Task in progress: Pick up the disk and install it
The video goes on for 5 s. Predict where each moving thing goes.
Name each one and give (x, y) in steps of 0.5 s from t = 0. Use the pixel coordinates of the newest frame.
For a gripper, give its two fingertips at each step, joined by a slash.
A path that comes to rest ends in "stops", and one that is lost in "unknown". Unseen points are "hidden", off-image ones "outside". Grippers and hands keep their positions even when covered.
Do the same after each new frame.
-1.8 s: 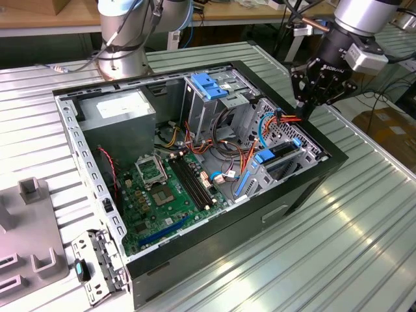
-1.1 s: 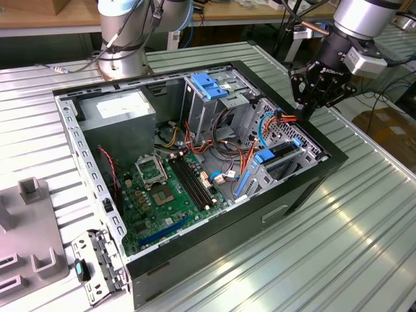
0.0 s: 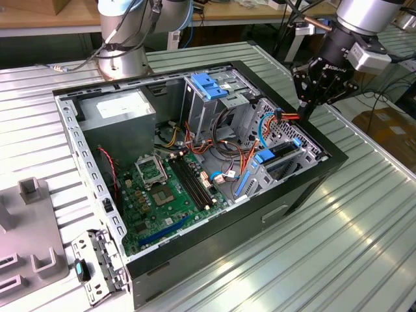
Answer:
black SATA power connector with coloured wires: (303, 117) (302, 117) (300, 118) (295, 120) stops
gripper: (302, 113)/(305, 114) (302, 113)/(305, 114) (297, 115)/(301, 115) (294, 116)/(297, 117) stops

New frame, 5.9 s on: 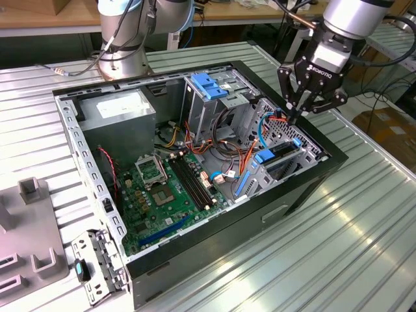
black SATA power connector with coloured wires: (291, 122) (291, 122) (290, 122) (290, 122) (289, 123) (287, 124) (286, 125) (285, 126) (285, 127) stops
gripper: (290, 118)/(293, 119) (290, 118)/(293, 120) (290, 118)/(293, 120) (290, 118)/(293, 120) (289, 118)/(293, 120) (287, 119)/(290, 121) (286, 120)/(289, 122) (286, 120)/(288, 123) (286, 121)/(288, 124) (289, 125)/(292, 128) (289, 126)/(291, 129)

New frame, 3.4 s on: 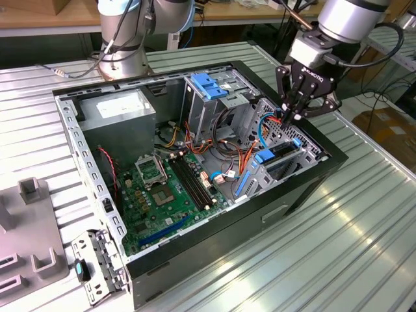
black SATA power connector with coloured wires: (285, 125) (285, 127) (284, 128) (284, 130) (284, 131) (284, 133) (285, 134) (285, 136) stops
gripper: (286, 120)/(289, 123) (285, 121)/(288, 123) (289, 125)/(292, 127) (289, 126)/(291, 129) (286, 127)/(289, 130) (286, 128)/(289, 130) (287, 130)/(290, 133) (287, 132)/(289, 134) stops

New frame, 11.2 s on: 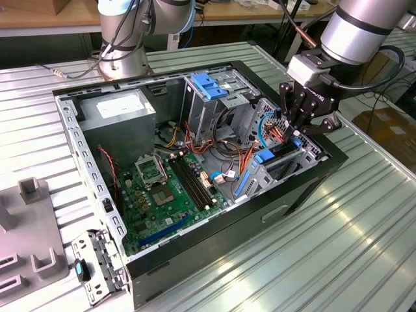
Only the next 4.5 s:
gripper: (288, 137)/(288, 137) (288, 137)/(288, 137) (287, 138)/(287, 138) (285, 138)/(286, 138) (286, 136)/(287, 137) (290, 131)/(290, 131) (290, 128)/(290, 128) (288, 128)/(289, 128) (288, 124)/(288, 124) (287, 120)/(287, 120)

